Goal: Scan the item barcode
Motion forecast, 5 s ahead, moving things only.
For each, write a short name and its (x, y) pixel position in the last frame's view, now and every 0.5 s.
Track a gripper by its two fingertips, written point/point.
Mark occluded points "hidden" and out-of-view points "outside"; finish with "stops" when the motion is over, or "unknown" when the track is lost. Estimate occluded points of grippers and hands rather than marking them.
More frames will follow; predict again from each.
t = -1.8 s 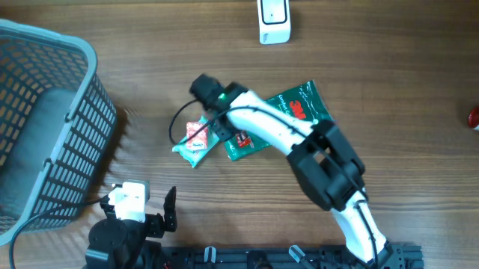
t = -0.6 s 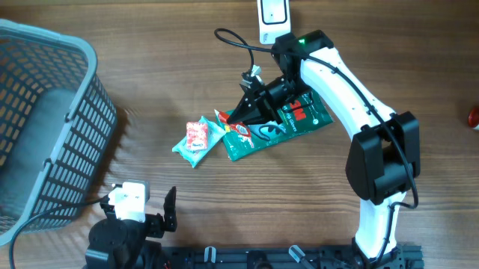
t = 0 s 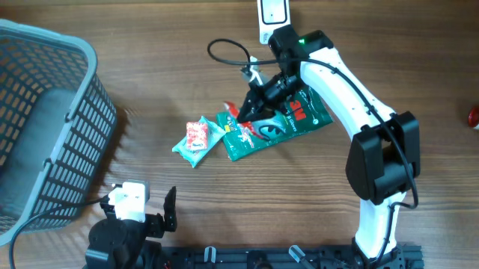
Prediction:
slim red sachet: (244, 121) (261, 77) (278, 33) (292, 19) (347, 44) (470, 99) stops
robot's right gripper: (240, 120)/(240, 120) (294, 87)/(295, 88) (298, 13)/(299, 13) (289, 1)/(289, 1) (408, 30)/(408, 30) outside (405, 6)/(428, 37) (222, 103)/(243, 100) (190, 141)/(208, 135) (195, 131)/(213, 127) (198, 134)/(207, 133)

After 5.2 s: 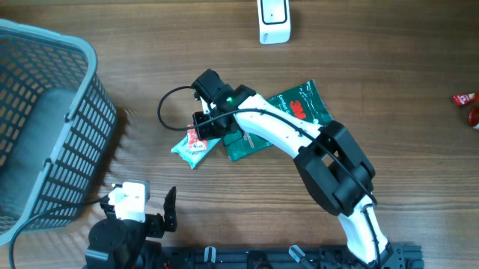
small red and white pack: (197, 137) (223, 149) (244, 128) (260, 58) hidden hidden hidden (445, 87) (450, 96) stops
robot's right gripper: (201, 135)/(202, 135) (237, 141)/(237, 141) (241, 148)/(241, 147) (271, 68)/(272, 67) outside (293, 4)/(294, 3) (426, 51)/(427, 50) (425, 67)/(462, 77) (279, 63)/(307, 71) (192, 139)/(218, 151) (203, 147)/(204, 148)

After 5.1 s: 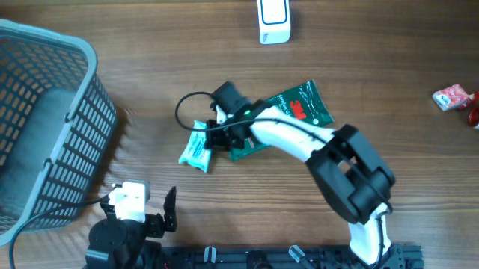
teal wipes packet: (198, 146) (204, 131) (200, 114) (198, 110) (202, 93) (237, 88) (259, 39) (260, 34) (327, 67) (411, 108) (478, 140)
robot's right gripper: (206, 147)/(207, 147) (211, 127)/(211, 127) (201, 105)/(200, 104) (200, 101)/(199, 101) (205, 85)/(205, 84) (247, 91)/(248, 91) (267, 41)/(267, 42) (263, 27)/(263, 28) (451, 89)/(451, 89) outside (344, 47)/(362, 77)

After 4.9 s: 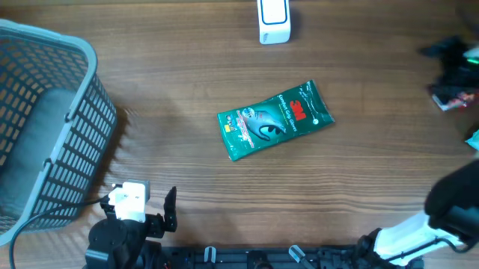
green 3M gloves package: (274, 120) (274, 120) (277, 119) (278, 119) (290, 125) (301, 123) (305, 122) (285, 128) (269, 133) (268, 131) (268, 128)
robot's left gripper: (133, 184)/(174, 189) (133, 184)/(174, 189) (133, 184)/(174, 189) (133, 184)/(174, 189) (133, 184)/(174, 189) (133, 184)/(174, 189) (133, 184)/(174, 189) (133, 184)/(174, 189) (133, 184)/(174, 189) (167, 162)/(200, 183) (191, 147)/(200, 157)
robot's right gripper: (404, 48)/(416, 82) (228, 95)/(253, 109) (264, 144)/(287, 146) (227, 99)/(240, 102) (253, 142)/(261, 142) (260, 117)/(293, 118) (280, 118)/(304, 114) (289, 132)/(290, 131) (257, 133)/(258, 133) (253, 128)/(253, 128) (250, 112)/(250, 113)

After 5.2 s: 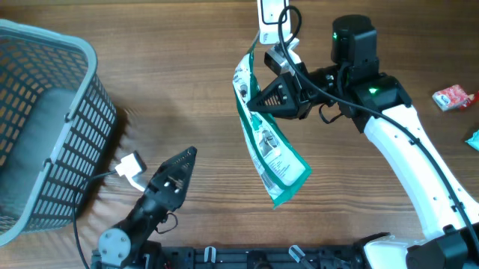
green 3M gloves package: (268, 126) (267, 123) (266, 118) (264, 113) (255, 99) (253, 99) (250, 98) (239, 97) (240, 99) (239, 99) (302, 84)
robot's left gripper: (194, 148)/(192, 156) (192, 142)/(174, 143) (225, 104)/(207, 101) (245, 107)/(225, 104) (244, 107)/(226, 104) (239, 107)/(238, 106) (229, 104)/(229, 105) (226, 112)/(226, 112) (228, 112)/(227, 112) (228, 112)/(228, 113) (233, 114)/(234, 130)
robot's right gripper: (249, 108)/(249, 109) (248, 105)/(248, 106) (247, 99)/(247, 100) (246, 94)/(246, 95) (241, 77)/(242, 78) (252, 79)/(251, 80) (304, 48)/(296, 49) (289, 107)/(307, 115) (273, 119)/(267, 107) (242, 120)/(242, 118) (292, 114)/(293, 114)

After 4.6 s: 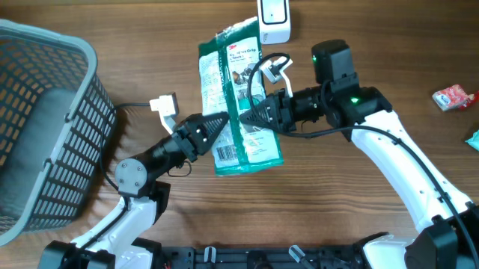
green 3M gloves package: (239, 99) (318, 81) (320, 37) hidden (270, 14) hidden hidden (430, 73) (434, 84) (439, 98) (441, 101)
robot's left gripper: (229, 112)/(229, 115) (233, 115)/(235, 129) (234, 125)/(239, 127) (234, 146)/(242, 137) (231, 158)/(242, 147) (231, 154)/(242, 146) (232, 143)/(243, 142) (228, 139)/(241, 138) (228, 145)/(241, 141) stops
robot's right gripper: (242, 119)/(242, 119) (313, 105)/(314, 104) (319, 30)/(320, 30) (278, 11)/(279, 10) (264, 7)/(264, 7) outside outside (423, 82)/(424, 82) (424, 108)/(464, 109) (403, 36)/(452, 43) (395, 102)/(445, 111)

